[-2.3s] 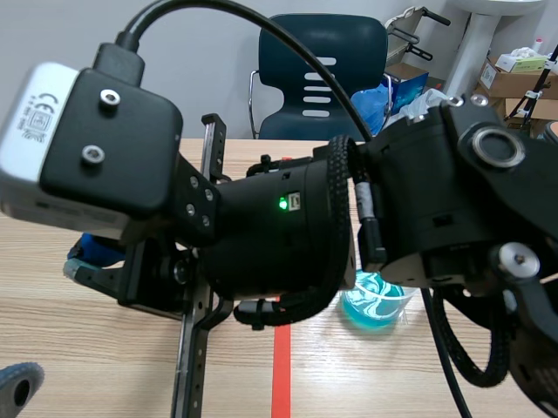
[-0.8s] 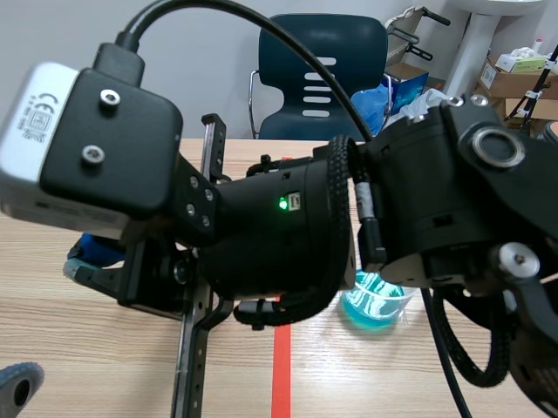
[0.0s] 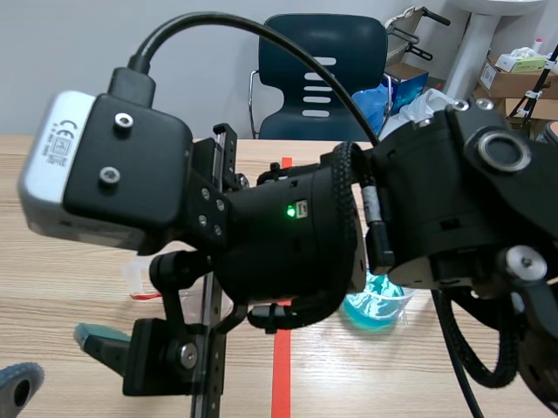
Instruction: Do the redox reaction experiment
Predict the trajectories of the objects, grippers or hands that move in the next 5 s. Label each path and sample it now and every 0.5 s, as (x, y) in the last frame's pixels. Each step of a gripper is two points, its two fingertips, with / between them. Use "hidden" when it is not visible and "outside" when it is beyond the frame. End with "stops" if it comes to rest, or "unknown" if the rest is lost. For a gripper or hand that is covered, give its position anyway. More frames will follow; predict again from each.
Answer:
metal strip with red tab: (179, 293) (179, 293) (179, 293) (179, 293) hidden hidden hidden hidden hidden hidden (179, 267)
robot's right gripper: (87, 324)/(114, 224) (151, 312)/(173, 228) (167, 322)/(192, 242) (181, 330)/(197, 250) (190, 326)/(194, 248) (167, 339)/(165, 260) (151, 347)/(146, 269) (143, 342)/(138, 271) (134, 314)/(133, 297) (130, 300)/(130, 297) (137, 251)/(137, 248)

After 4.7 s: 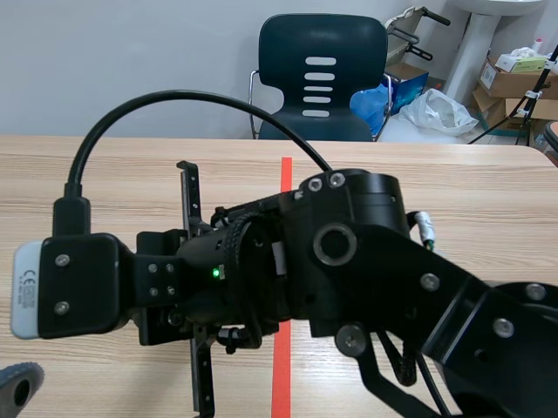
metal strip with red tab: hidden (179, 267) (192, 246) (200, 200) (195, 180) (208, 179) (198, 165) (182, 148) (174, 138) stops
robot's right gripper: (128, 290)/(128, 288) (146, 225)/(147, 223) (179, 179)/(180, 177) (201, 140)/(203, 139) (193, 96)/(195, 95) (196, 91)/(198, 90) (186, 73)/(188, 72) (166, 28)/(168, 26) (164, 23)/(167, 22) stops

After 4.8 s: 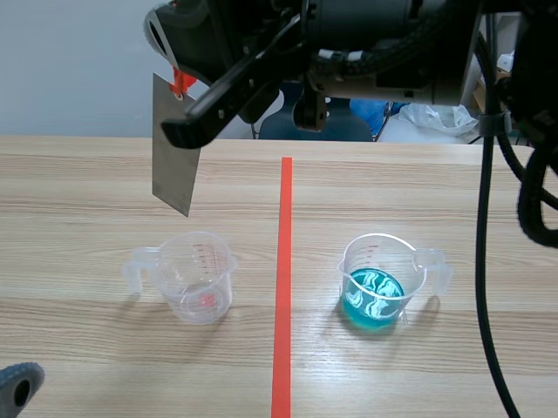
metal strip with red tab: (176, 137) (175, 138) (175, 138) (175, 138) (186, 140) (232, 150) (308, 163) (383, 161) (435, 147) (421, 141) (418, 169)
robot's right gripper: (164, 23)/(166, 22) (164, 23)/(166, 22) (164, 23)/(166, 22) (164, 23)/(166, 22) (164, 19)/(167, 18) (226, 42)/(227, 40) (336, 77)/(336, 74) (426, 52)/(426, 49) (471, 46)/(471, 44) (463, 34)/(464, 33) (455, 69)/(455, 68)

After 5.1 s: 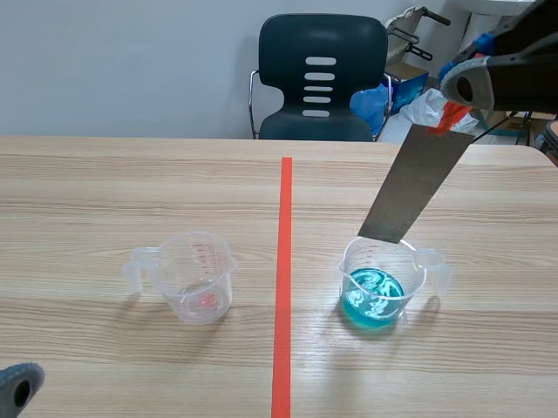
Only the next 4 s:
metal strip with red tab: (418, 176) (426, 196) (428, 200) (425, 176) stops
robot's right gripper: (456, 77)/(456, 75) (459, 103)/(459, 101) (460, 106)/(460, 104) (462, 73)/(462, 71) (463, 75)/(463, 74) stops

